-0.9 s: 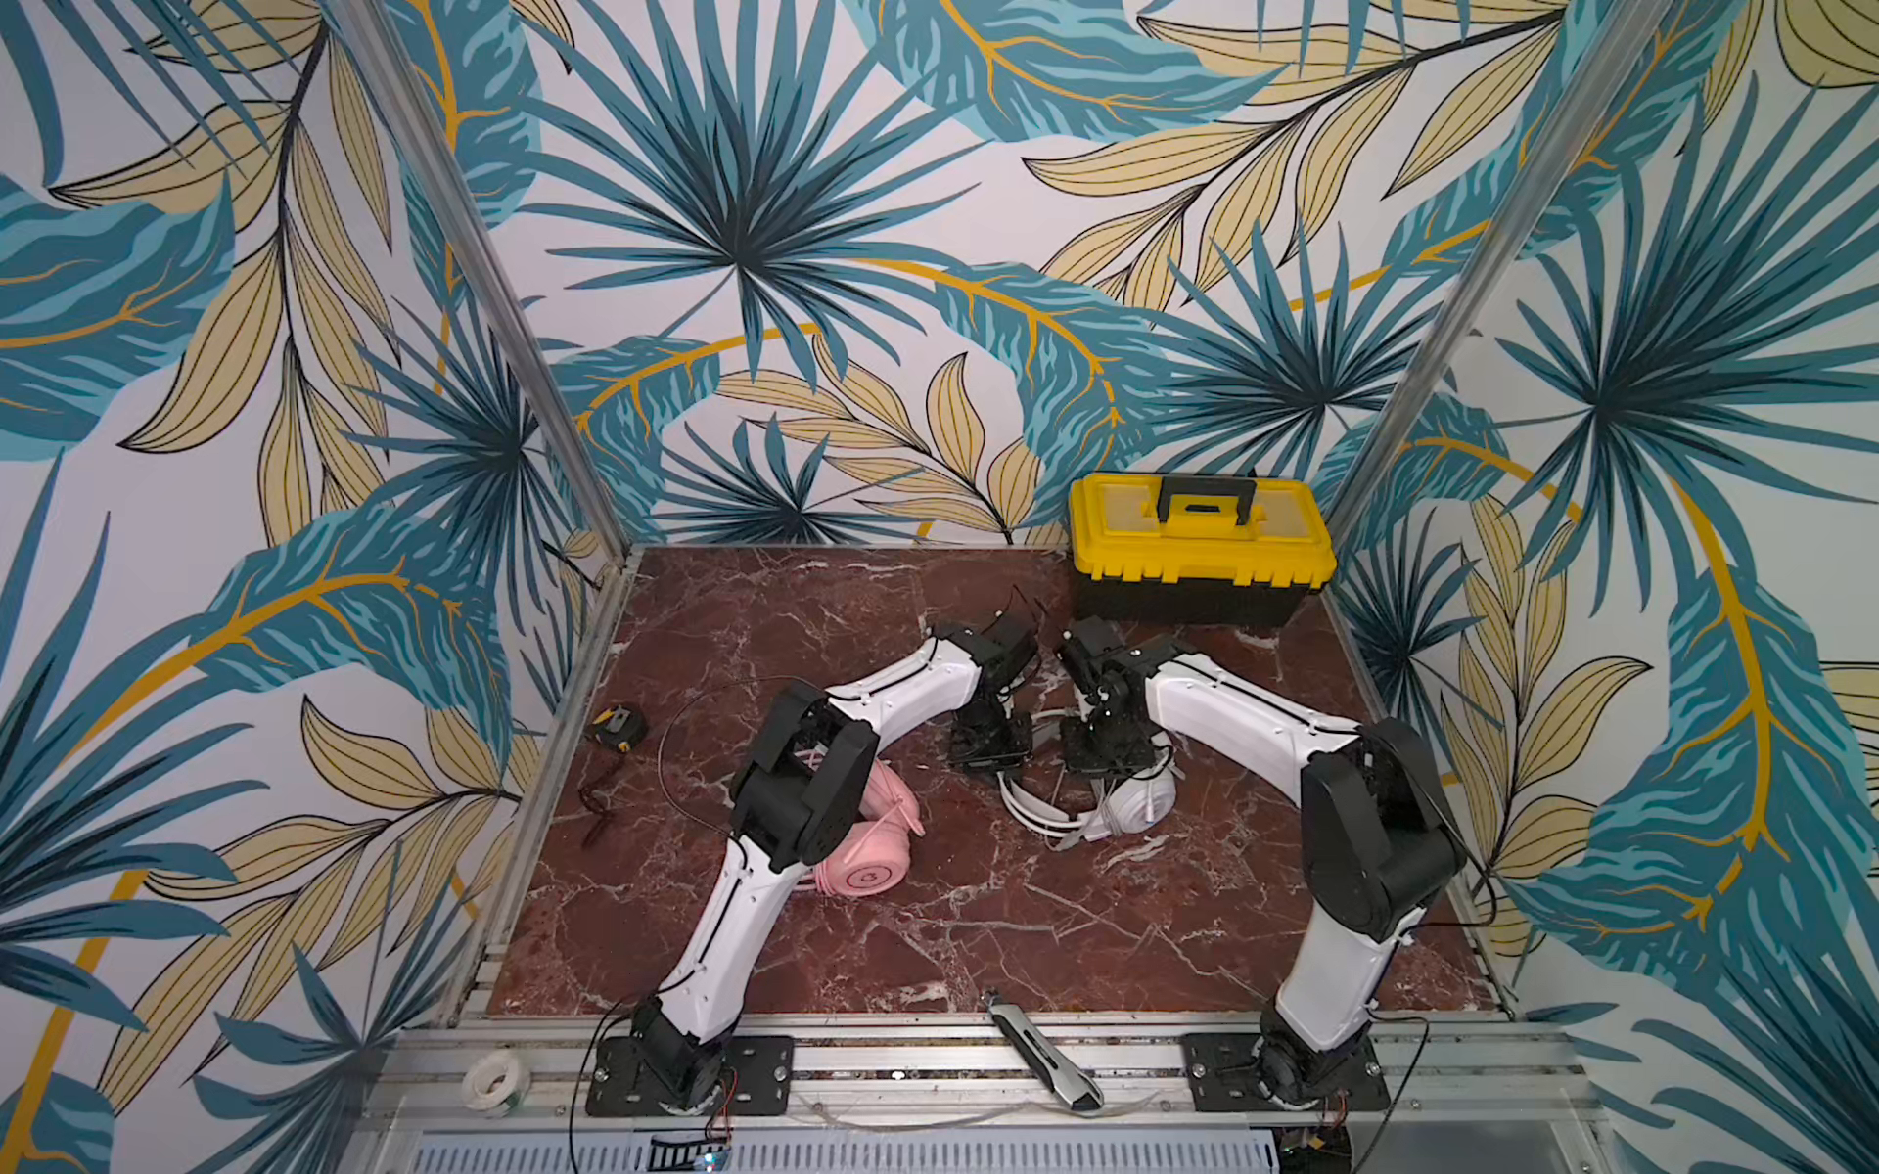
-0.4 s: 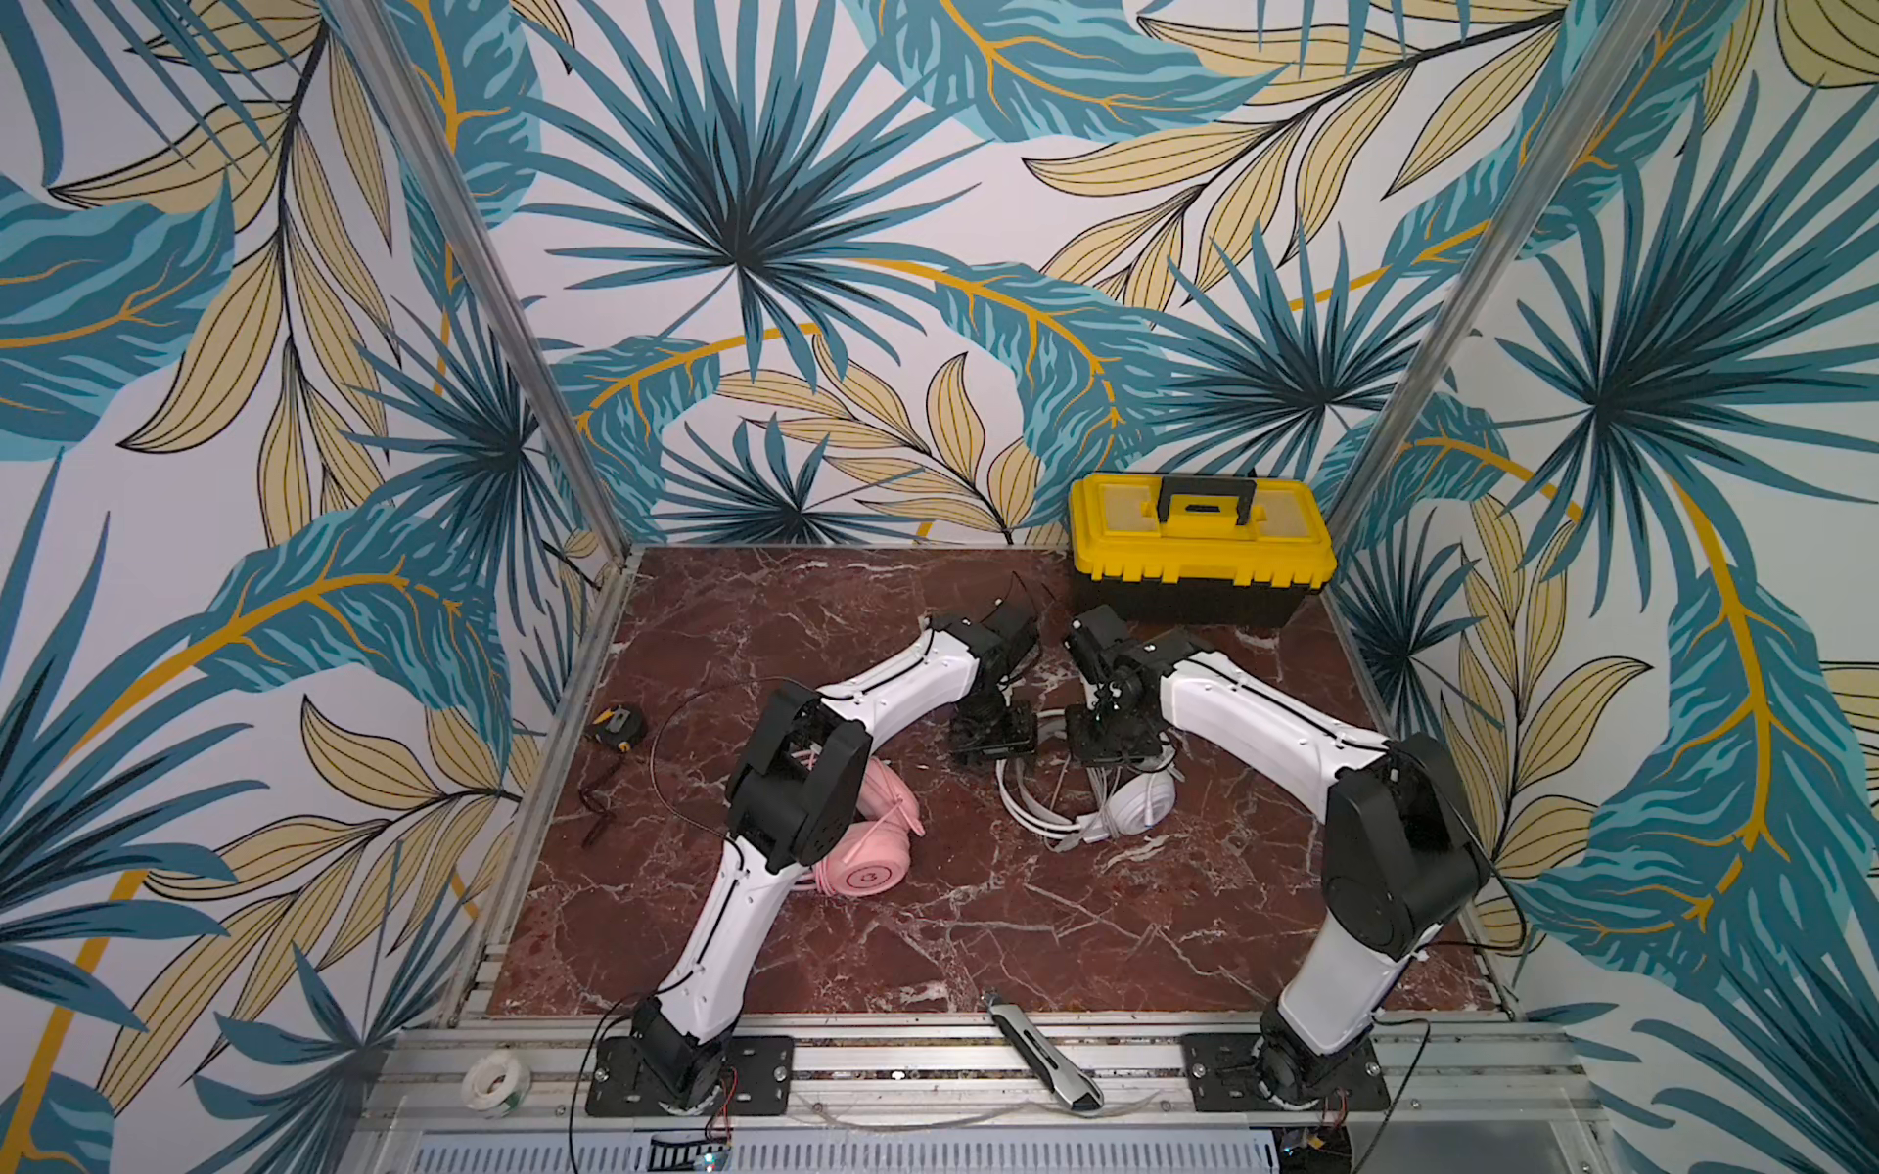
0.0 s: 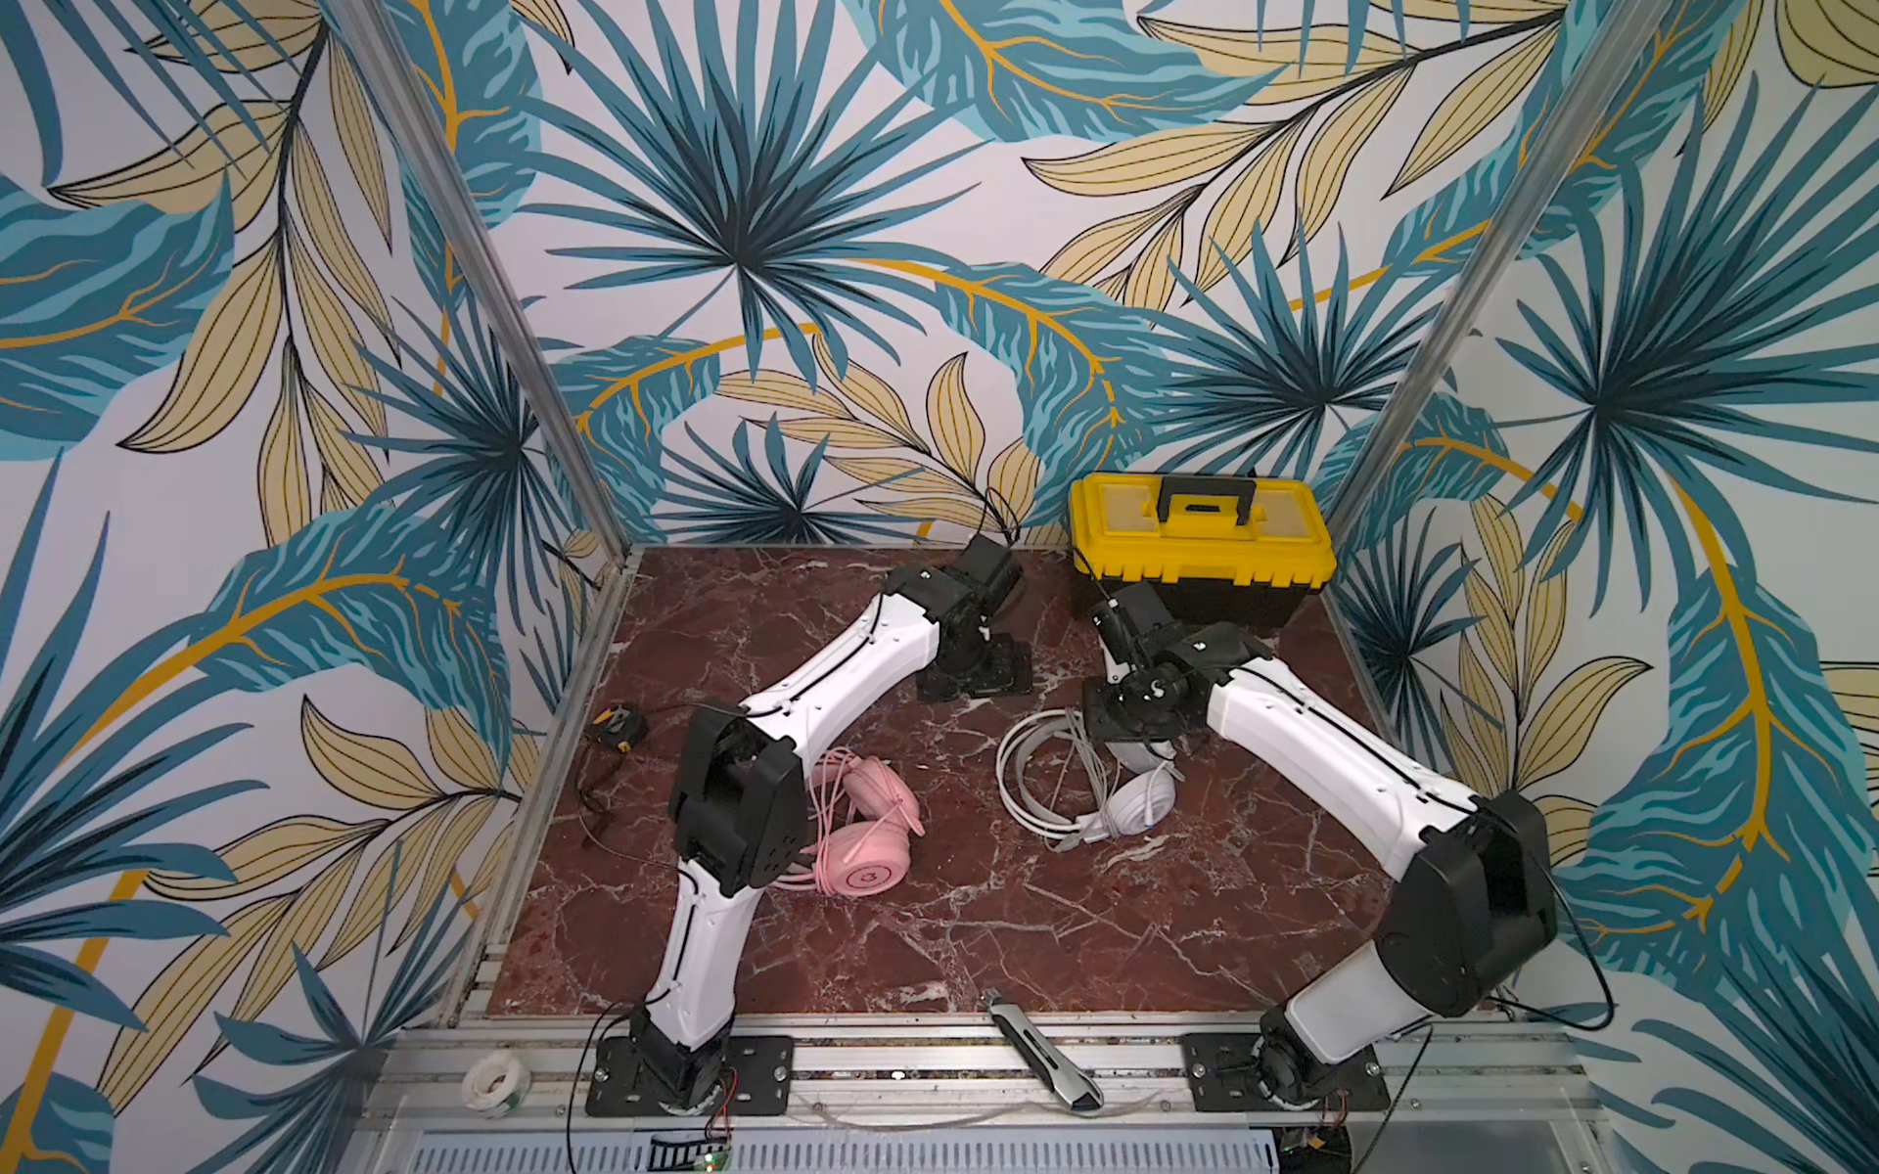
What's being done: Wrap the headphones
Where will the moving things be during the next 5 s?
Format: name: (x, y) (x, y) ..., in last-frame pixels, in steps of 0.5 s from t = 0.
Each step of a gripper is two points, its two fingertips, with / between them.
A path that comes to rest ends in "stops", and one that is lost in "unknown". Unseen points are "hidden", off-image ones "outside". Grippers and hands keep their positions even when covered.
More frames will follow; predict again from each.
pink headphones: (831, 822) (831, 822) (831, 822) (831, 822) (831, 822) (831, 822) (843, 819) (856, 795) (869, 772) (880, 759) (884, 754)
left gripper: (951, 710)/(1010, 701) (799, 649)/(863, 637) (672, 737)/(743, 725) (681, 816)/(755, 804) (699, 834)/(766, 816) (719, 848)/(772, 828) (746, 839)/(769, 831) (759, 817)/(780, 809) (772, 795)/(790, 787) (783, 781)/(802, 772) (781, 763)/(813, 751)
right gripper: (1095, 748)/(1166, 745) (1083, 725)/(1110, 690) (1066, 740)/(1066, 699) (1042, 766)/(1039, 731) stops

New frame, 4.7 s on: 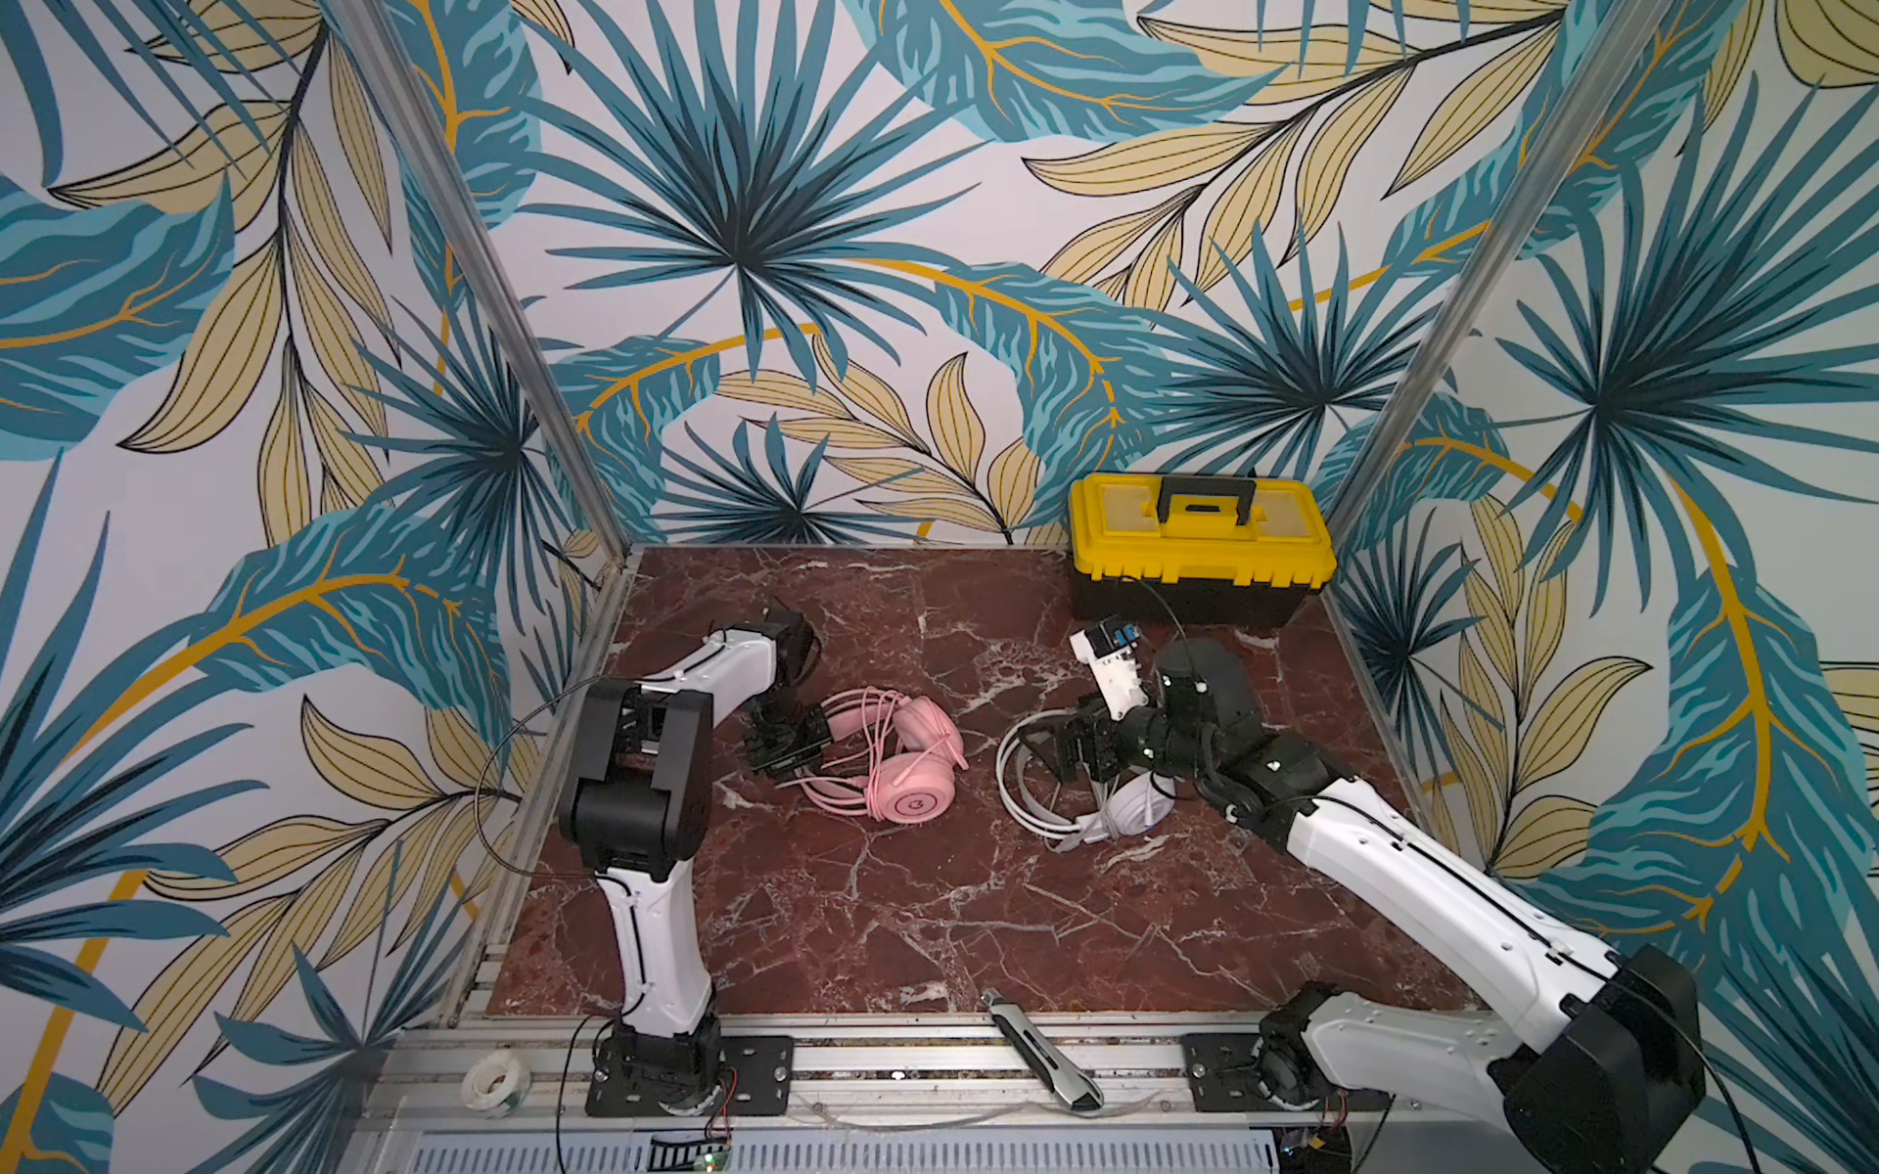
left gripper: (787, 775)/(807, 766) (777, 755)/(817, 740) (767, 736)/(827, 715) (724, 726)/(810, 707) (658, 723)/(775, 711) (636, 738)/(759, 723) (640, 731)/(759, 715) (639, 709)/(759, 695) stops
right gripper: (1042, 763)/(1036, 731) (1042, 763)/(1036, 731) (1042, 763)/(1036, 731) (1099, 752)/(1131, 733) (1195, 733)/(1288, 738) (1239, 744)/(1358, 766) (1228, 737)/(1343, 763) (1212, 714)/(1324, 741) (1207, 702)/(1317, 727) stops

